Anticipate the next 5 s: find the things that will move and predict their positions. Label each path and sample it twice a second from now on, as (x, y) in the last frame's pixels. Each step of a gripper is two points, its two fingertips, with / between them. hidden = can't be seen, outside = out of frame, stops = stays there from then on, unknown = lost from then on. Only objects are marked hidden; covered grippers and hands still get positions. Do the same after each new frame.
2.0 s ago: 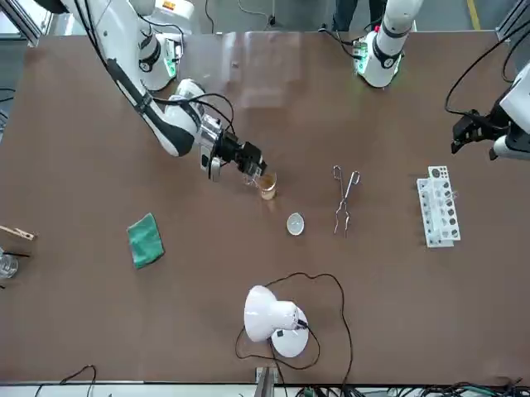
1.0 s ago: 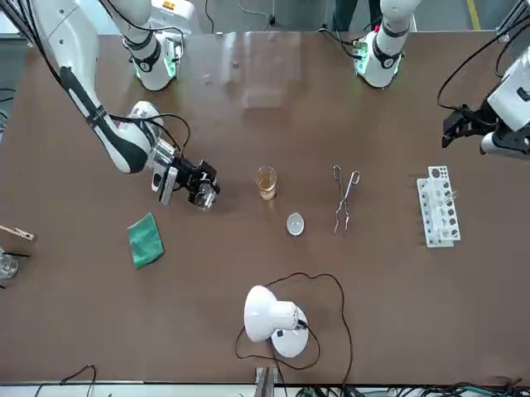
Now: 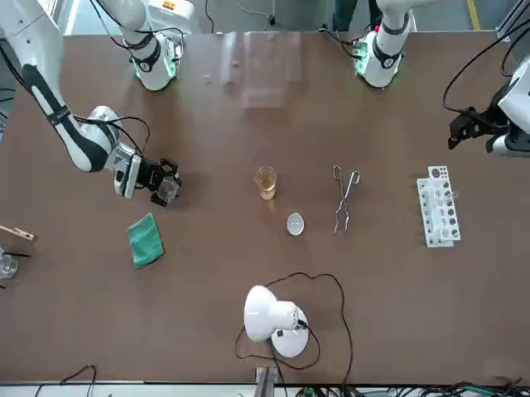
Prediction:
small clear glass beaker: (168, 189) (158, 180) (150, 173) (145, 174) (144, 172) (145, 171) (147, 170) stops
left gripper: (181, 183)/(170, 202) (170, 175)/(163, 192) (161, 169)/(157, 185) (157, 171)/(154, 186) (155, 170)/(154, 185) (156, 168)/(154, 183) (158, 167)/(157, 182) (161, 168)/(159, 183) (163, 167)/(161, 185) (163, 164)/(161, 189) (163, 164)/(161, 191)
right gripper: (450, 148)/(488, 152) (454, 149)/(493, 152) (458, 150)/(498, 152) (464, 154)/(503, 156) (465, 156)/(505, 158) stops

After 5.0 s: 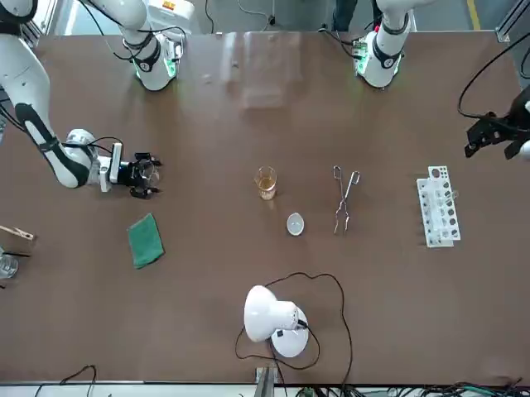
left gripper: (163, 164)/(161, 191) (163, 161)/(161, 189) (163, 159)/(161, 186) (163, 155)/(161, 182) (160, 151)/(159, 178) (157, 149)/(157, 175) (153, 146)/(153, 173) (147, 143)/(148, 172) (140, 144)/(143, 176) (135, 153)/(136, 189) (132, 164)/(131, 198)

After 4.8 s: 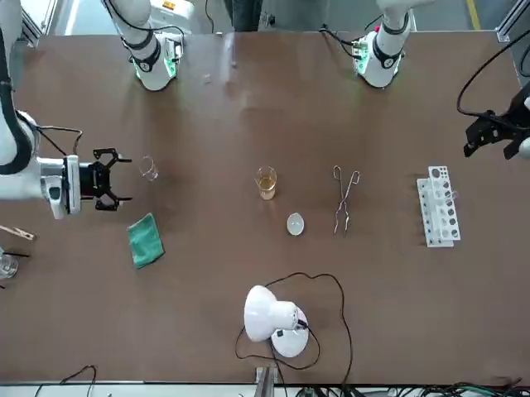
left gripper: (132, 160)/(132, 198) (130, 170)/(130, 196) (128, 180)/(127, 194) (125, 188)/(123, 193) (119, 190)/(117, 196) (111, 190)/(109, 197) (90, 188)/(88, 195) (64, 168)/(61, 176) (53, 155)/(50, 163) (45, 146)/(42, 154) (52, 154)/(49, 162)

